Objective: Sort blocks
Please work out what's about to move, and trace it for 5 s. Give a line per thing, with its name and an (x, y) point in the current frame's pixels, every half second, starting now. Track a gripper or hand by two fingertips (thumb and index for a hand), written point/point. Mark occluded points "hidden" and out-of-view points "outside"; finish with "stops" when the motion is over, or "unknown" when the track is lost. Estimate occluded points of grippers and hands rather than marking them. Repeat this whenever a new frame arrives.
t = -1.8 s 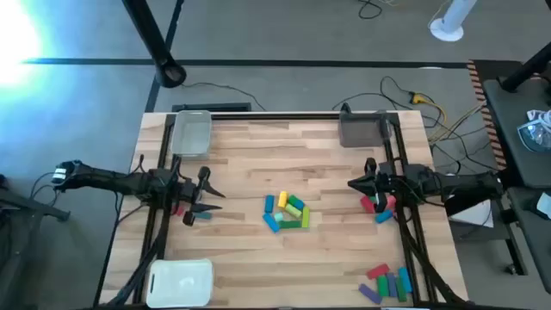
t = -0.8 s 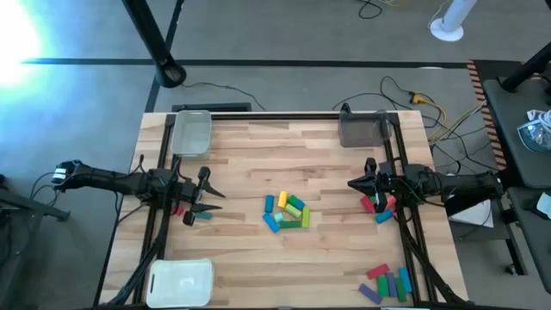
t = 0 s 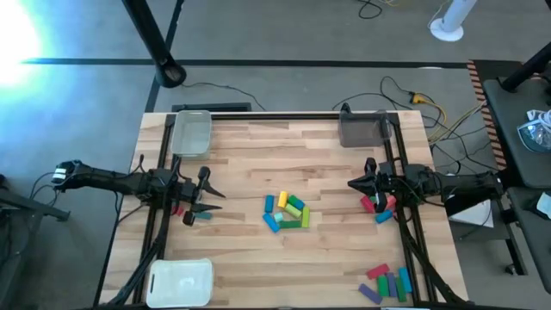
right gripper: (348, 183)/(348, 184) (349, 176)/(349, 177) (340, 178)/(339, 180) (313, 193)/(312, 198) (287, 209)/(284, 216) (292, 206)/(286, 216) (295, 205)/(288, 216) (296, 207)/(290, 215) (302, 195)/(297, 202) (312, 173)/(309, 180) (323, 152)/(320, 158)

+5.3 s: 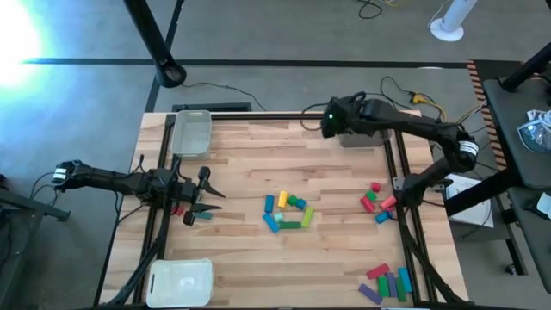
right gripper: (348, 127)/(341, 131) (361, 125)/(354, 126) (361, 131)/(354, 131) (362, 128)/(350, 127) (357, 128)/(345, 131) (327, 177)/(318, 185) (298, 207)/(287, 213) (290, 203)/(277, 203) (290, 198)/(280, 197) (306, 175)/(298, 176) (342, 139)/(334, 141)

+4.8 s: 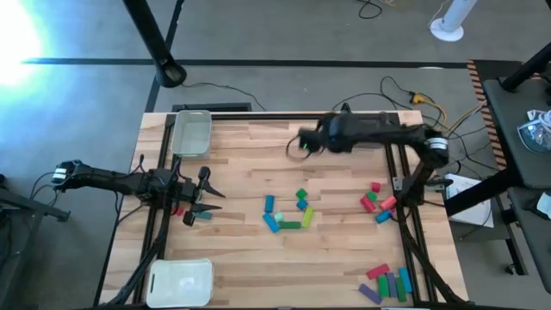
light green cylinder block: hidden (356, 130) (356, 131) hidden hidden (343, 130) (345, 130) (345, 130) (345, 130) hidden hidden
right gripper: (329, 146)/(321, 149) (362, 128)/(354, 128) (367, 132)/(359, 131) (366, 136)/(357, 139) (366, 141)/(356, 147) (365, 179)/(364, 189) (372, 205)/(377, 216) (376, 210)/(382, 220) (380, 212)/(384, 220) (368, 181)/(368, 187) (357, 149)/(353, 155)

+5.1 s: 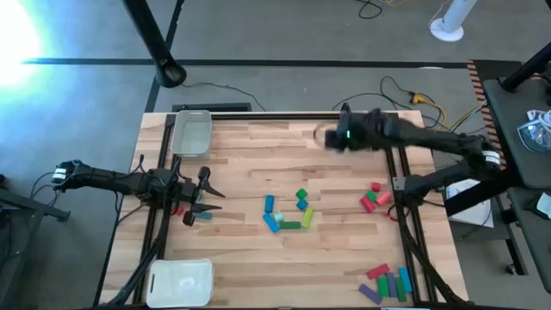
yellow cylinder block: hidden (366, 130) (366, 130) (368, 131) (373, 130) (378, 131) (378, 131) (379, 132) (379, 132) (379, 132) hidden
red cylinder block: (368, 204) (368, 204) (368, 204) (368, 204) (368, 204) (368, 204) (368, 204) (368, 204) (365, 204) (354, 204) hidden
right gripper: (355, 143)/(350, 149) (364, 128)/(356, 128) (362, 131)/(353, 130) (363, 128)/(353, 127) (368, 119)/(356, 118) (356, 154)/(359, 165) (362, 171)/(361, 180) (368, 188)/(363, 194) (369, 201)/(362, 206) (357, 201)/(349, 205) (357, 154)/(350, 157)

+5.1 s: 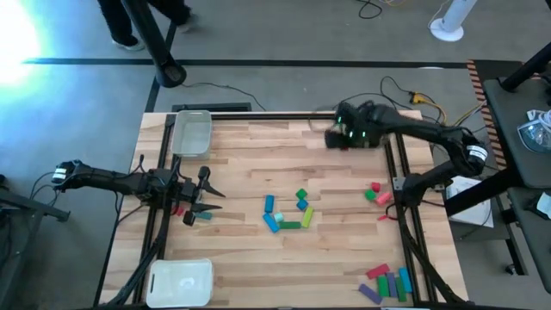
black and red portable speaker: hidden hidden hidden hidden hidden hidden hidden hidden (501, 40) (479, 38) (442, 34)
right gripper: (358, 143)/(350, 146) (366, 129)/(358, 129) (368, 127)/(360, 127) (369, 129)/(359, 128) (369, 125)/(358, 127) (355, 150)/(353, 159) (367, 188)/(371, 198) (377, 190)/(383, 201) (379, 194)/(384, 203) (378, 195)/(383, 203) (374, 195)/(379, 203)
human hand: outside outside outside (330, 5)/(324, 8) (412, 15)/(406, 20) (495, 16)/(489, 22) outside outside (520, 12)/(526, 20) (491, 10)/(498, 16) (443, 7)/(451, 9)

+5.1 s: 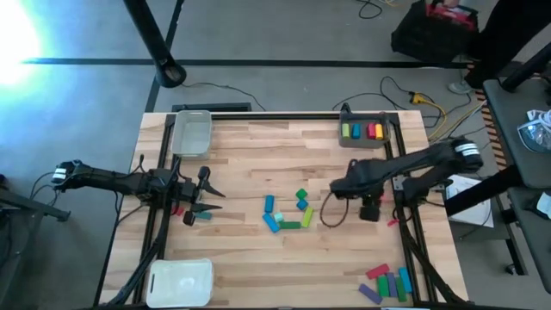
pinkish-red cylinder block: (377, 200) hidden (365, 128) stops
black and red portable speaker: (435, 33) (427, 42) stops
left gripper: (226, 197)/(222, 208) (226, 197)/(222, 208) (226, 197)/(222, 208) (226, 197)/(222, 208) (226, 197)/(222, 208) (226, 197)/(222, 208) (223, 188)/(219, 198) (221, 179)/(216, 188) (230, 198)/(224, 208) (249, 223)/(242, 233) (266, 229)/(258, 236)
right gripper: (374, 195)/(378, 203) (362, 147)/(362, 152) (369, 127)/(361, 127) (369, 128)/(360, 128) (373, 122)/(359, 121) (367, 120)/(355, 120) (337, 144)/(328, 149) (307, 169)/(301, 178) (306, 184)/(302, 198) (322, 195)/(318, 213) (328, 207)/(325, 228)
human hand: (433, 6)/(442, 8) (434, 19)/(436, 21) (435, 26)/(429, 28) (436, 25)/(429, 28) (440, 22)/(432, 28) (442, 24)/(436, 28) outside outside outside outside outside

